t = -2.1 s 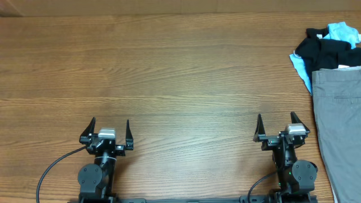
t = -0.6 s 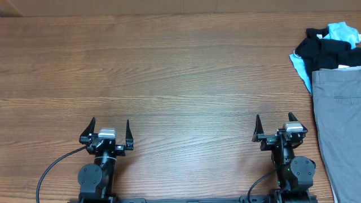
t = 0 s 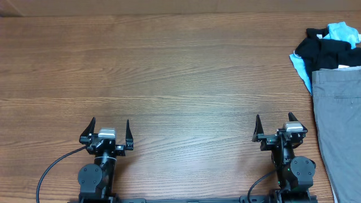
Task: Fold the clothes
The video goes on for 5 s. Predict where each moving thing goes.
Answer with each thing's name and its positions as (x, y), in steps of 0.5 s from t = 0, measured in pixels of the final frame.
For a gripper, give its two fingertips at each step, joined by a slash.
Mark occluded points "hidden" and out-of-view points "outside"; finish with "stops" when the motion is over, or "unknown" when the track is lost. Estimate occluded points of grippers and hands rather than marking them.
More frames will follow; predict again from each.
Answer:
robot's right gripper: (257, 116)/(288, 114) (257, 116)/(288, 114) (246, 119)/(269, 115) (242, 126)/(261, 110) (263, 106)/(289, 98) (260, 72)/(290, 76) (273, 61)/(306, 66) (287, 62)/(322, 72) (301, 54)/(334, 66) (320, 61)/(347, 75) (313, 68)/(339, 80)

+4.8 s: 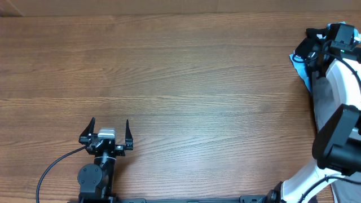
gray shorts: (342, 126) (342, 126) (342, 126) (342, 126) (342, 126) (331, 125) (321, 123) (299, 122) (270, 119) (241, 117) (230, 116)
robot's right gripper: (317, 61)/(344, 74) (312, 71)/(337, 82) (311, 72)/(335, 82) (318, 76)/(327, 80) (323, 81)/(323, 81) (334, 64)/(334, 64) (285, 52)/(285, 52) (240, 52)/(240, 52) (176, 71)/(176, 71) (168, 73)/(184, 70) (255, 22)/(282, 29)

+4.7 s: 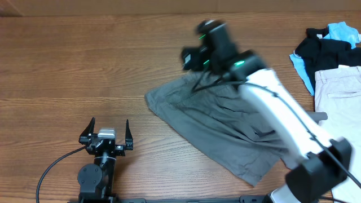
gray shorts: (230, 116) (230, 116) (230, 116) (230, 116) (221, 115) (197, 105) (176, 91) (171, 88) stops
robot's right gripper: (185, 54)/(209, 53) (258, 31)/(283, 36) (243, 58)/(261, 60) (240, 67)/(250, 69) (224, 67)/(224, 67) (165, 52)/(165, 52) (147, 52)/(169, 48) (229, 29)/(256, 38) (250, 68)/(280, 81) (267, 78)/(299, 96) (251, 97)/(279, 114)

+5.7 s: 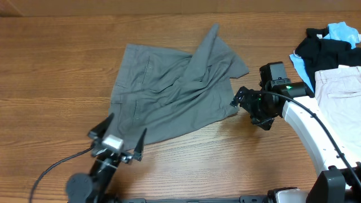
gray shorts: (171, 88) (171, 88) (171, 88) (171, 88) (171, 88) (171, 88) (171, 89) (171, 89) (172, 89) (173, 89) (178, 92)
robot's left gripper: (114, 113)/(145, 127) (122, 113)/(150, 126) (104, 146)/(131, 133) (108, 157)/(134, 144) (107, 148)/(132, 136) (121, 146)/(129, 141) (123, 144)/(124, 144) (122, 145)/(124, 144) (122, 145)/(124, 143) (123, 144)/(123, 144) (130, 146)/(130, 146)
robot's right gripper: (231, 105)/(253, 120) (230, 104)/(252, 120) (230, 104)/(252, 120) (230, 105)/(252, 121) (230, 104)/(251, 120) (226, 103)/(247, 119) (222, 106)/(244, 122) (221, 109)/(239, 122) (225, 111)/(236, 120) (231, 116)/(231, 116) (245, 121)/(245, 121)

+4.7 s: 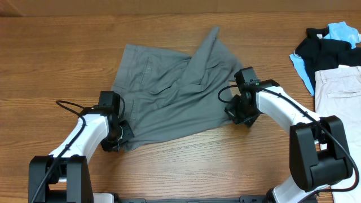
gray shorts: (173, 90) (180, 94) (185, 105) (189, 107) (187, 105) (181, 107) (172, 113) (179, 117) (186, 103) (166, 94) (162, 97)
robot's left gripper: (124, 144)/(124, 144) (130, 148)/(130, 148) (126, 153)/(127, 153) (128, 145)/(129, 145) (124, 139)/(125, 139) (108, 118)/(108, 118) (86, 104)/(87, 104) (75, 108)/(75, 108) (86, 75)/(86, 75) (89, 40)/(96, 36) (84, 63)/(110, 54)
robot's right gripper: (234, 120)/(234, 120) (251, 125)/(251, 125) (265, 137)/(265, 137) (279, 138)/(279, 138) (280, 129)/(280, 129) (277, 111)/(277, 111) (302, 97)/(302, 97) (319, 93)/(319, 93) (315, 75)/(315, 75) (246, 30)/(246, 30) (234, 38)/(257, 54)

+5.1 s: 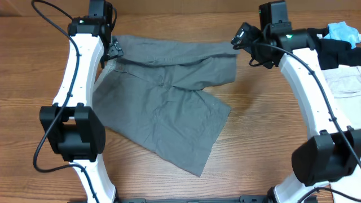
robot's left gripper: (83, 62)/(110, 53) (100, 62)/(121, 53) (111, 77)/(127, 73) (83, 95)/(102, 86) (63, 103)/(80, 90) (51, 110)/(72, 89) (76, 118)/(95, 101) (81, 118)/(99, 103) (85, 114)/(98, 103) (89, 110)/(96, 104) (89, 110)/(96, 104)
robot's right gripper: (237, 40)/(260, 56) (233, 44)/(256, 59) (229, 64)/(250, 78) (211, 82)/(236, 94) (204, 91)/(231, 102) (204, 94)/(231, 105) (197, 104)/(225, 115) (188, 114)/(215, 125) (184, 118)/(209, 130) (187, 135)/(210, 149) (184, 154)/(204, 175)

